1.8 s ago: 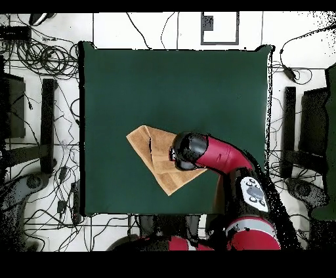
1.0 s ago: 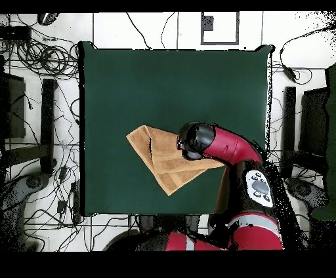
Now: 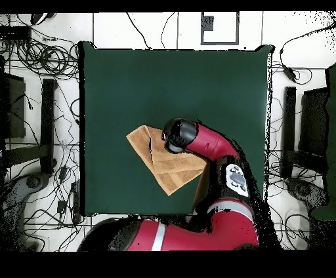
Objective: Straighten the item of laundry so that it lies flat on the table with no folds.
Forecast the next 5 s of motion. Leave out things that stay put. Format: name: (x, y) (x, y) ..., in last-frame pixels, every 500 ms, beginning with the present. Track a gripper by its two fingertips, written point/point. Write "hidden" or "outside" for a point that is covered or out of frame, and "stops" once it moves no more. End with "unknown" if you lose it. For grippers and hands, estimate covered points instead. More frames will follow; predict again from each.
gripper: (172, 135)/(181, 138) (162, 138)/(171, 141) (161, 142)/(170, 145) (158, 148)/(167, 152) (158, 152)/(167, 156) (161, 154)/(170, 158) (163, 155)/(172, 159) (170, 157)/(171, 158) stops

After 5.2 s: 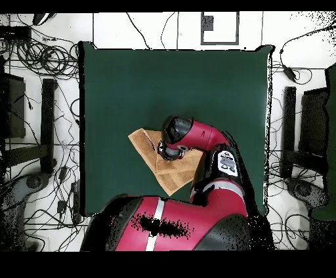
orange towel: (173, 156) (176, 153) (180, 147) (183, 140) (184, 137) stops
gripper: (170, 157)/(170, 157) (172, 155)/(173, 155) (178, 148)/(178, 148) (181, 140)/(181, 140) (179, 135)/(189, 137) (186, 132)/(196, 134) (190, 126)/(200, 129) (191, 122)/(201, 125) (191, 124)/(201, 127) (191, 126)/(201, 129) (190, 127)/(200, 130)

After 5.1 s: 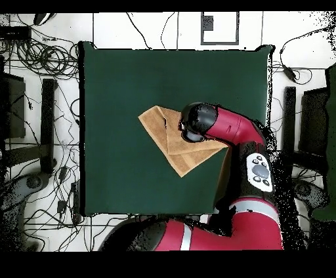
gripper: (190, 127)/(200, 130) (186, 127)/(196, 129) (181, 125)/(190, 127) (179, 128)/(188, 130) (178, 128)/(188, 131) (178, 128)/(187, 131) (177, 129)/(187, 132) (176, 132)/(185, 134) (181, 133)/(181, 133) stops

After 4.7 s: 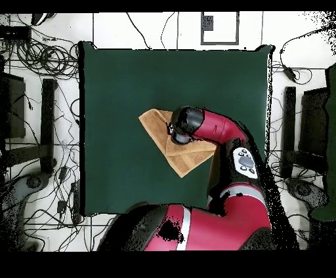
orange towel: (184, 138) (184, 137) (184, 136) (184, 136) (185, 136) (185, 136) (185, 135) (186, 135) (187, 134) (194, 125) (202, 103)
gripper: (181, 133)/(181, 133) (183, 130)/(183, 130) (183, 130)/(183, 130) (184, 130)/(184, 130) (182, 129)/(192, 131) (183, 128)/(192, 130) (187, 125)/(192, 126) (191, 124)/(191, 124) (195, 120)/(195, 120) (211, 99)/(211, 99) (222, 75)/(222, 75)

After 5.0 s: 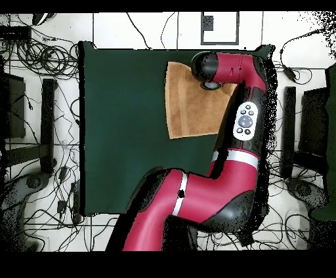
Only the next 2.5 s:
gripper: (222, 76)/(222, 76) (222, 72)/(224, 72) (223, 70)/(233, 71) (226, 65)/(237, 65) (230, 58)/(242, 59) (236, 47)/(249, 48)

